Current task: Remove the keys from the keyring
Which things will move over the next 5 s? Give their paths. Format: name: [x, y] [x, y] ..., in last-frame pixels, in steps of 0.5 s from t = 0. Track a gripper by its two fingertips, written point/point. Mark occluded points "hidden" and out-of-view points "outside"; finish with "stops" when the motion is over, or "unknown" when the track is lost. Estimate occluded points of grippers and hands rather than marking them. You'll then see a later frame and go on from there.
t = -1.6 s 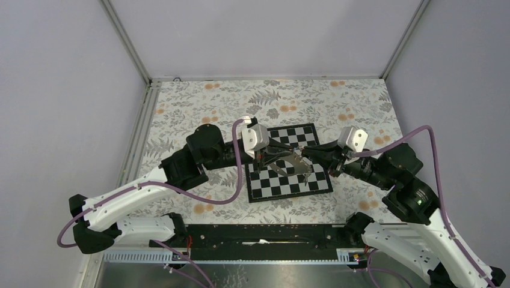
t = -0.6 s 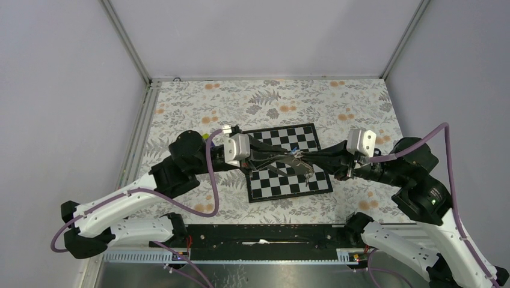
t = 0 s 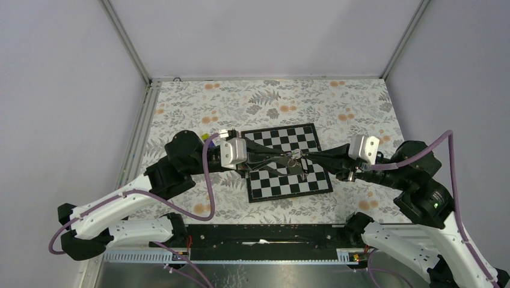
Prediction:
metal keyring plate with tagged keys: [287, 165] [287, 166] [288, 166] [289, 167] [290, 167] [287, 162] [282, 153] [278, 146] [277, 143] stops
robot's left gripper: [284, 154]/[284, 155] [284, 154]/[284, 155] [286, 155]/[286, 156] [290, 158]/[290, 158] [290, 157]/[290, 158] [290, 154]/[290, 155] [286, 148]/[286, 149] [272, 133]/[272, 134] [271, 132]/[271, 133] [271, 132]/[271, 132] [267, 130]/[267, 131]
robot's right gripper: [306, 153]/[306, 153] [305, 151]/[305, 151] [302, 152]/[302, 152] [301, 150]/[301, 150] [304, 149]/[304, 149] [308, 151]/[308, 151] [307, 149]/[310, 143] [301, 162]/[315, 140] [293, 159]/[306, 141] [295, 149]/[297, 146] [309, 142]/[309, 142]

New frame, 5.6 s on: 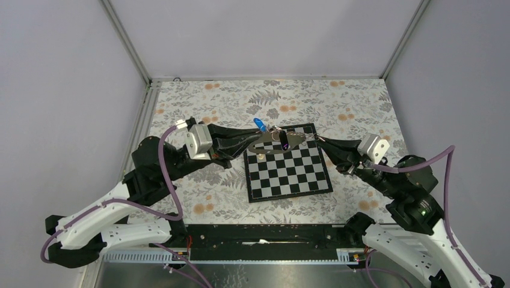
metal keyring plate with tagged keys: [277, 140] [290, 148] [305, 153] [320, 157] [310, 161] [310, 162] [314, 161] [310, 157] [304, 152] [303, 155] [305, 160]
robot's left gripper: [261, 131]/[261, 132] [262, 134]/[264, 138] [257, 135]/[263, 148] [269, 133]/[277, 155] [286, 137]/[292, 162] [301, 141]/[304, 166] [311, 152]/[311, 163] [310, 157]/[311, 160] [301, 150]/[302, 153] [303, 156]/[303, 159] [303, 157]/[303, 161]

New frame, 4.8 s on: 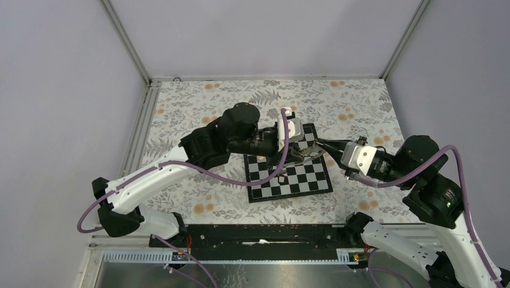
metal keyring plate with tagged keys: [302, 156] [312, 167] [314, 158] [310, 158] [309, 155] [310, 154] [310, 157] [308, 159] [303, 159] [299, 161] [295, 163]
robot's left gripper: [303, 156]/[303, 158] [297, 160]/[298, 175] [289, 136]/[294, 156] [300, 129]/[306, 145] [307, 134]/[311, 145] [310, 137]/[313, 144] [312, 140]/[312, 140] [307, 140]/[307, 140] [304, 141]/[304, 141] [302, 142]/[302, 143] [302, 145]/[302, 146]

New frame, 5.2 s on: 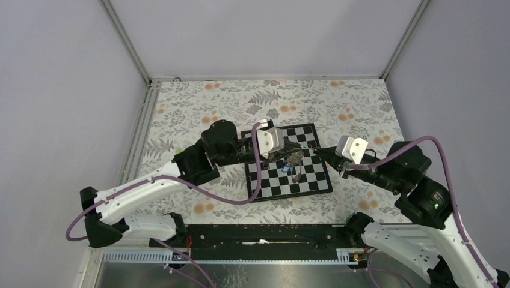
metal keyring plate with tagged keys: [294, 163] [298, 164] [301, 165] [304, 167] [307, 165] [304, 162] [301, 163] [303, 163] [305, 162] [307, 164] [307, 166]
robot's left gripper: [301, 147]/[301, 147] [299, 148]/[299, 149] [303, 149]/[303, 150] [301, 146]/[303, 156] [298, 146]/[300, 156] [302, 149]/[303, 155] [303, 150]/[304, 158] [301, 149]/[302, 158] [293, 145]/[296, 157] [301, 150]/[302, 156] [302, 147]/[303, 155]

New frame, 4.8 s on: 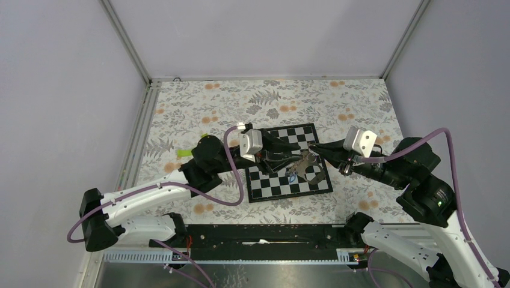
metal keyring plate with tagged keys: [308, 166] [307, 165] [305, 165] [306, 166] [306, 168] [300, 168] [301, 160] [307, 156] [305, 160] [300, 156] [293, 154]
robot's left gripper: [301, 148]/[303, 156] [304, 148]/[305, 156] [306, 149]/[307, 156] [306, 147]/[307, 155] [304, 145]/[306, 156] [303, 141]/[306, 153] [307, 139]/[311, 150] [314, 139]/[317, 148] [317, 141]/[319, 145] [318, 141]/[318, 141] [307, 143]/[307, 144]
robot's right gripper: [310, 146]/[310, 145] [310, 146]/[310, 146] [310, 145]/[310, 145] [309, 147]/[309, 147] [308, 149]/[308, 149] [306, 148]/[306, 148] [308, 147]/[309, 146] [314, 141]/[314, 141] [317, 142]/[317, 142] [320, 142]/[320, 142] [314, 145]/[314, 145]

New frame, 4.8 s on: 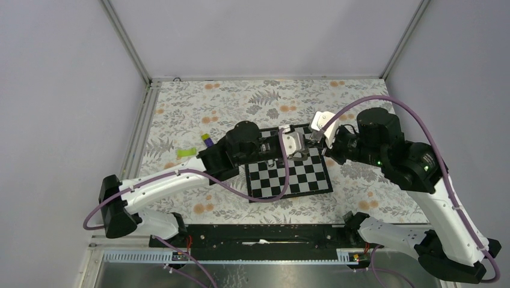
metal keyring plate with tagged keys: [293, 154] hidden hidden hidden hidden hidden [257, 140] [256, 138] [255, 138] [254, 137] [268, 151]
robot's left gripper: [311, 142]/[311, 143] [299, 147]/[299, 148] [276, 144]/[276, 145] [274, 166]/[274, 167] [284, 172]/[284, 172] [287, 177]/[287, 178] [284, 175]/[284, 176] [283, 172]/[282, 173] [282, 171]/[282, 172] stops
robot's right gripper: [317, 144]/[317, 144] [307, 150]/[307, 150] [297, 166]/[305, 151] [288, 172]/[294, 154] [284, 183]/[287, 161] [283, 188]/[284, 171] [283, 185]/[283, 179] [284, 189]/[283, 178] [281, 185]/[282, 173] [279, 180]/[280, 173] [279, 172]/[279, 171]

